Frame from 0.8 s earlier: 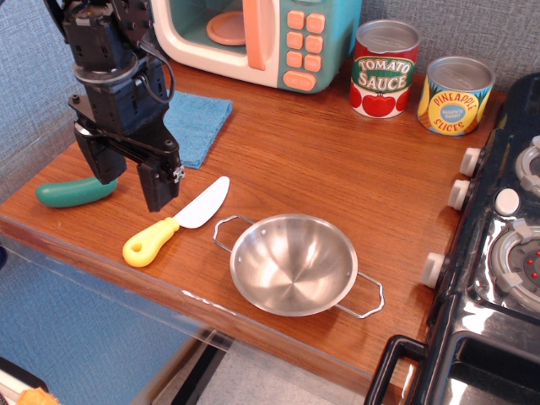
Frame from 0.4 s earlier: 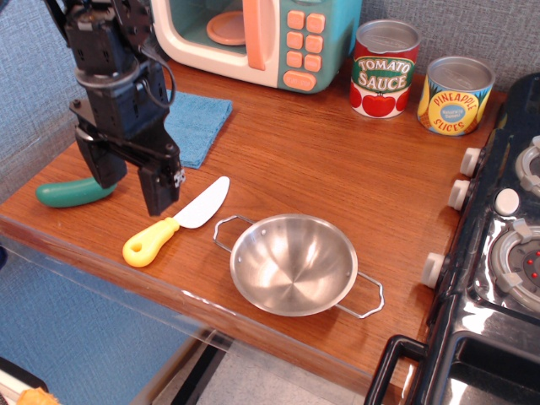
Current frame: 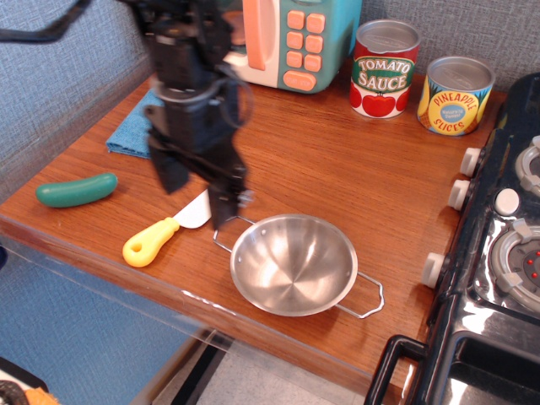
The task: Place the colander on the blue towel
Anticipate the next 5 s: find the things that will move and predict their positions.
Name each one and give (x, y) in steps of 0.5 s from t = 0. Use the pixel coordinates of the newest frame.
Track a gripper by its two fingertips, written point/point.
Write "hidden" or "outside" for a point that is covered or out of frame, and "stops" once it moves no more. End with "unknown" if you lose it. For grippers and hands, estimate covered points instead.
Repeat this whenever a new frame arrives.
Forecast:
silver two-handled colander: (294, 265) (297, 264) (299, 263) (305, 256) (308, 261) (293, 262) (273, 210) (245, 148) (186, 108) (166, 108) (158, 119)
black robot gripper: (173, 190)/(221, 224) (214, 196)/(258, 234) (256, 202)/(296, 243) (264, 230)/(293, 262) (261, 240)/(278, 256) (246, 229)/(257, 238) (224, 180)/(234, 187) (193, 126)/(203, 132) (137, 95)/(148, 99) (118, 102)/(128, 105) (108, 121)/(121, 123)

